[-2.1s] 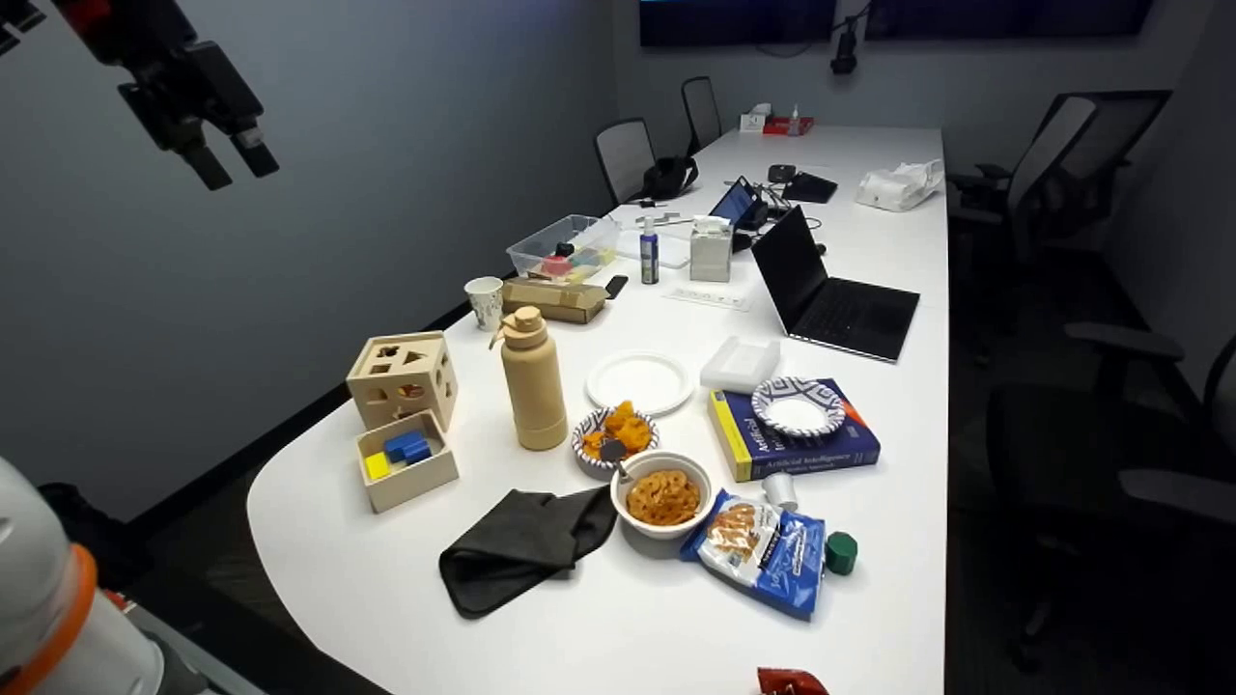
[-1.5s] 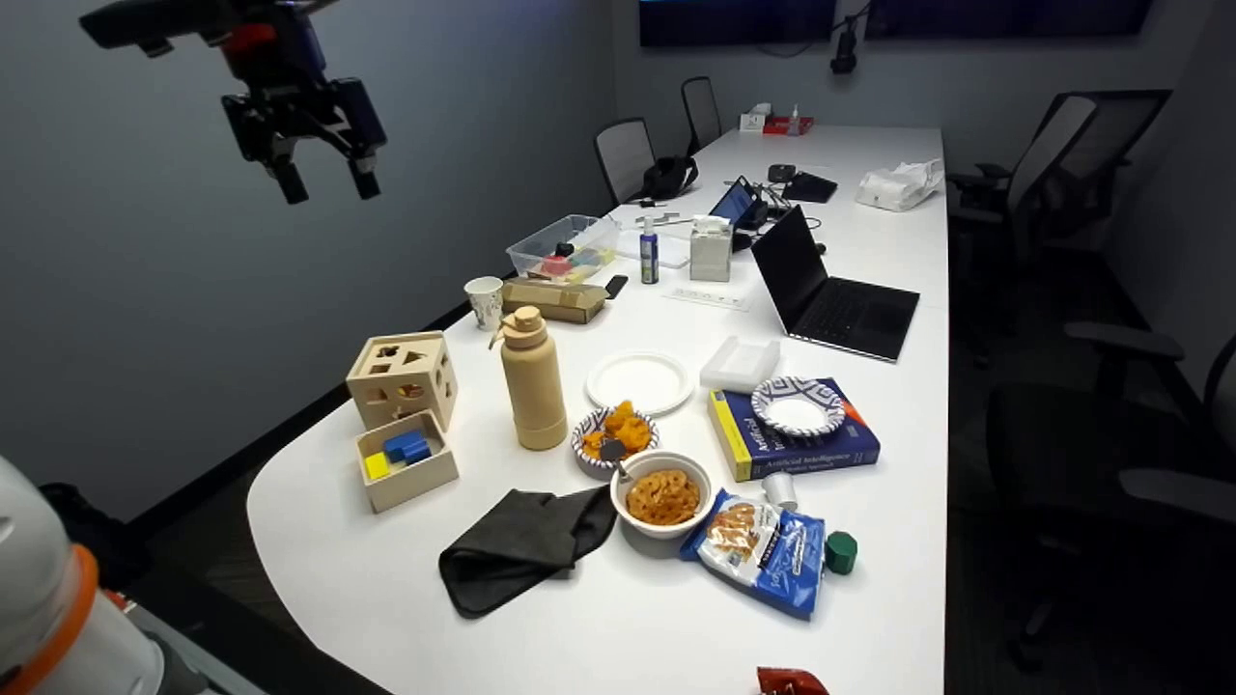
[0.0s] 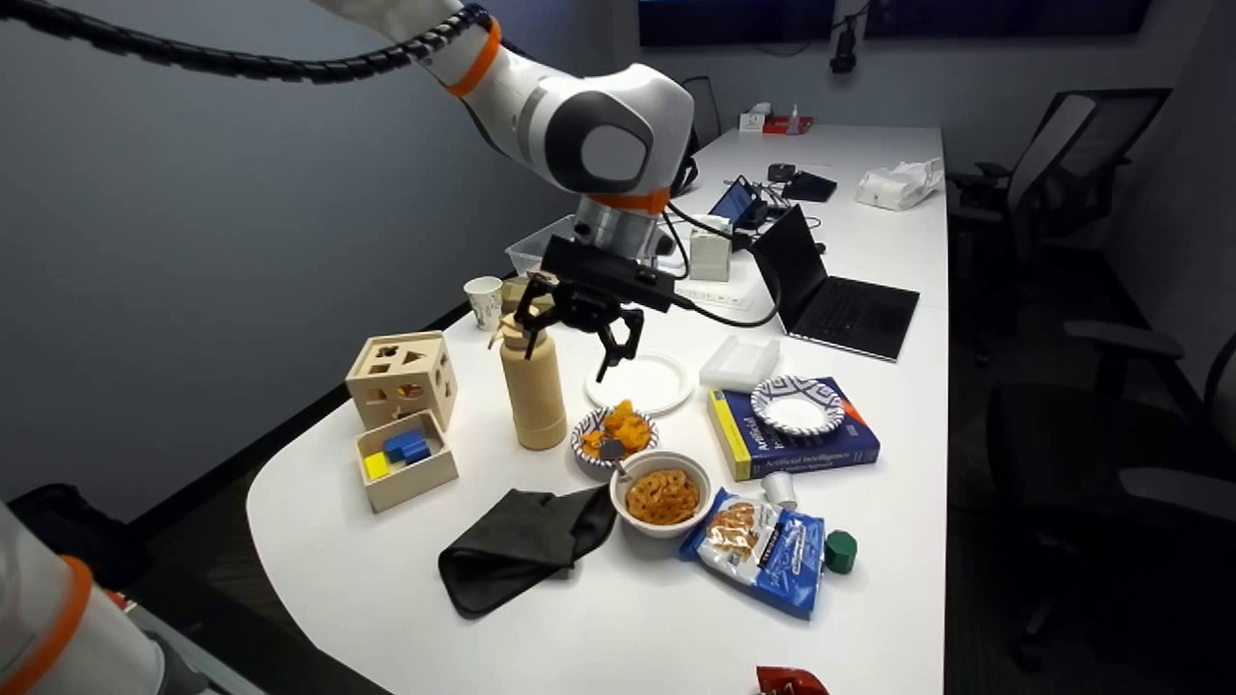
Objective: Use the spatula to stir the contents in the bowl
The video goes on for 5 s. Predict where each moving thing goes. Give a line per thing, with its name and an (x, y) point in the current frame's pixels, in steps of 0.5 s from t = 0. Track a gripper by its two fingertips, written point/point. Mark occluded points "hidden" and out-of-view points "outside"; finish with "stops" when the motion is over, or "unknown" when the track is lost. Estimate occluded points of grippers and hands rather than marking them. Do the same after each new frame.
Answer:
small metal spatula with dark handle: (620, 465) (620, 465) (620, 465) (620, 465) (620, 465) (620, 465) (619, 466) (615, 470) (611, 474) (615, 462) (630, 419)
gripper: (597, 380)/(532, 360) (627, 434)/(569, 409) (642, 465)/(588, 439) (636, 494)/(586, 465) (636, 501)/(588, 469) (626, 498)/(582, 461) (614, 497)/(574, 457) (600, 492)/(578, 467) (585, 483)/(584, 481) (596, 474)/(595, 472) (617, 436)/(615, 434)

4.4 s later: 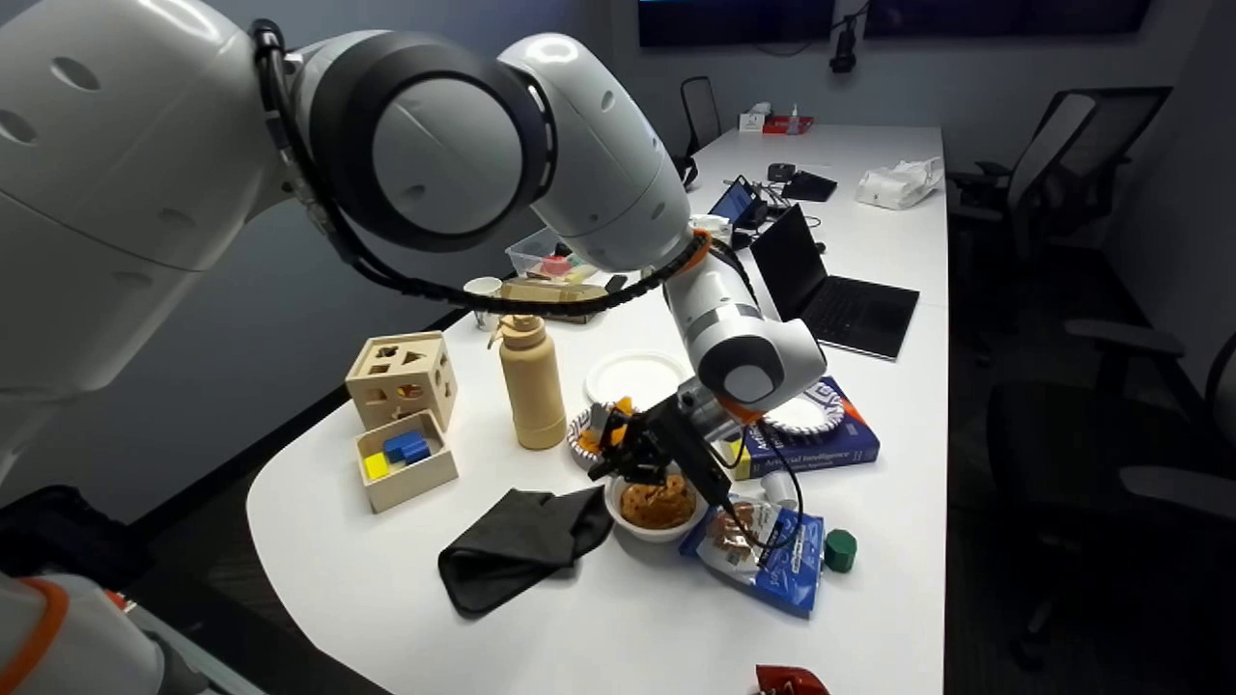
small metal spatula with dark handle: (612, 471) (627, 428) (607, 407) (599, 423) (626, 450) (633, 472) (625, 478) (622, 471) (625, 469) (619, 467) (601, 464)
gripper: (592, 478)/(591, 477) (615, 443)/(614, 442) (588, 416)/(586, 414) (567, 421)/(565, 419) (587, 445)/(585, 444) (590, 463)/(589, 462) (583, 466)/(581, 466) (582, 458)/(580, 457) (588, 454)/(587, 453) (586, 461)/(585, 460) (567, 451)/(565, 450)

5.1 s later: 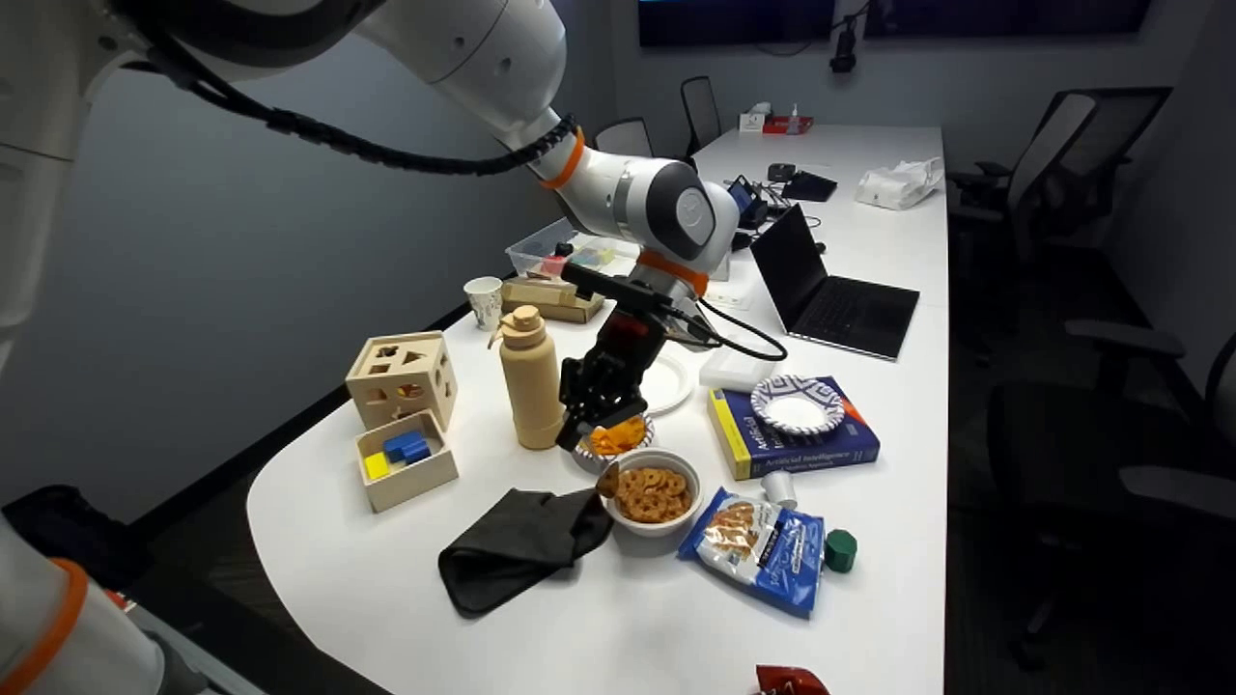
small metal spatula with dark handle: (599, 463) (606, 457) (630, 452) (621, 457) (613, 461) (610, 467) (630, 478) (630, 491) (613, 489) (614, 482) (626, 481)
white bowl of pretzels: (651, 494) (651, 494) (653, 498) (649, 512) (645, 526) (641, 536) (641, 535) (640, 534) (635, 532) (635, 517) (638, 514)
gripper: (566, 449)/(564, 448) (575, 444)/(574, 443) (596, 441)/(594, 441) (602, 456)/(600, 455) (579, 457)/(577, 457) (579, 443)/(577, 442) (595, 449)/(594, 448) (593, 466)/(591, 465) (582, 465)/(580, 464) (584, 456)/(582, 456) (598, 458)/(596, 457)

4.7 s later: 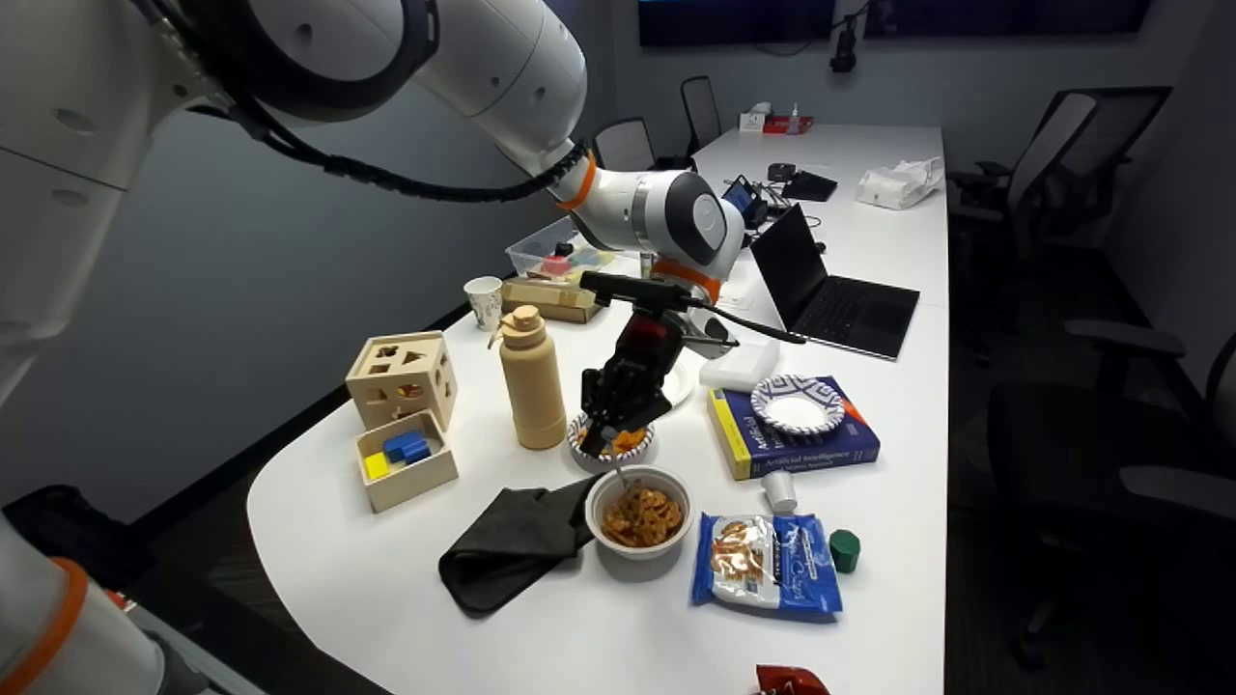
small metal spatula with dark handle: (622, 479) (629, 482) (612, 485) (616, 474) (626, 473) (630, 461) (620, 424) (609, 387) (591, 393) (578, 402) (591, 417)
gripper: (591, 456)/(590, 455) (596, 460)/(594, 459) (581, 458)/(579, 457) (584, 451)/(582, 450) (606, 447)/(604, 447) (596, 455)/(594, 455) (591, 441)/(589, 440) (584, 381)/(582, 380) (558, 389)/(556, 388) (552, 418)/(551, 417) (571, 426)/(570, 424)

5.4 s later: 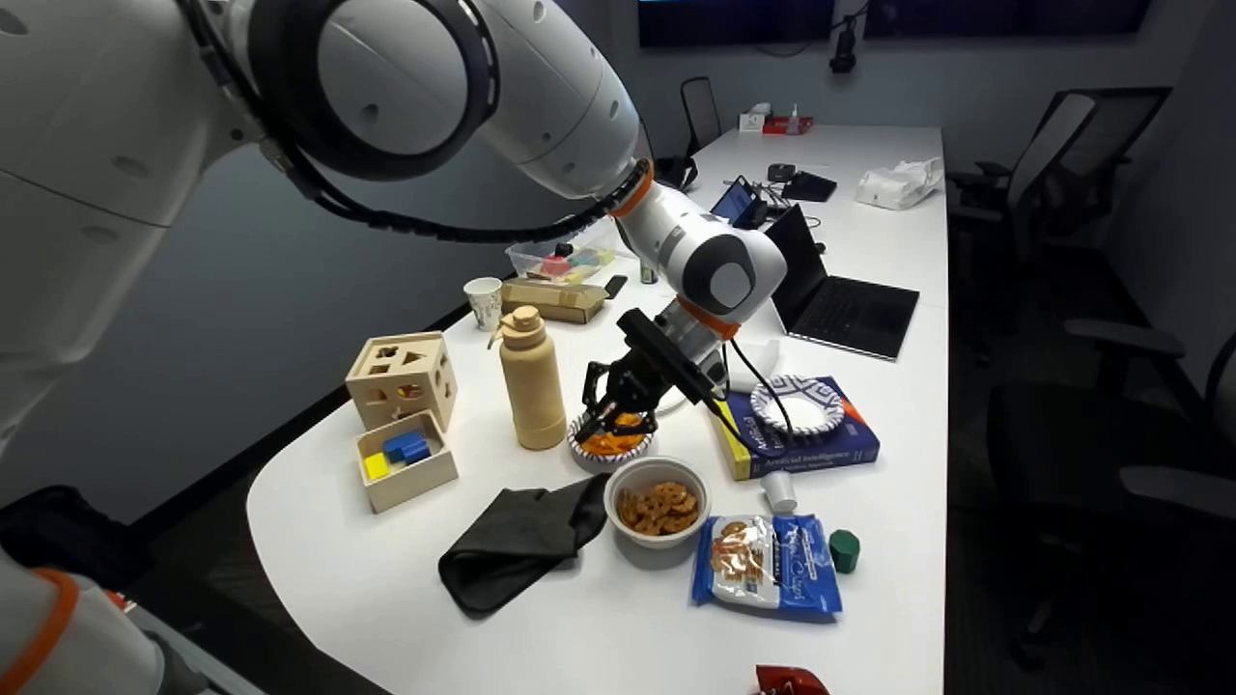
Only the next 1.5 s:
small metal spatula with dark handle: (599, 432) (610, 447) (617, 451) (612, 458)
gripper: (581, 443)/(580, 441) (594, 456)/(593, 454) (607, 454)/(606, 453) (621, 458)/(604, 440)

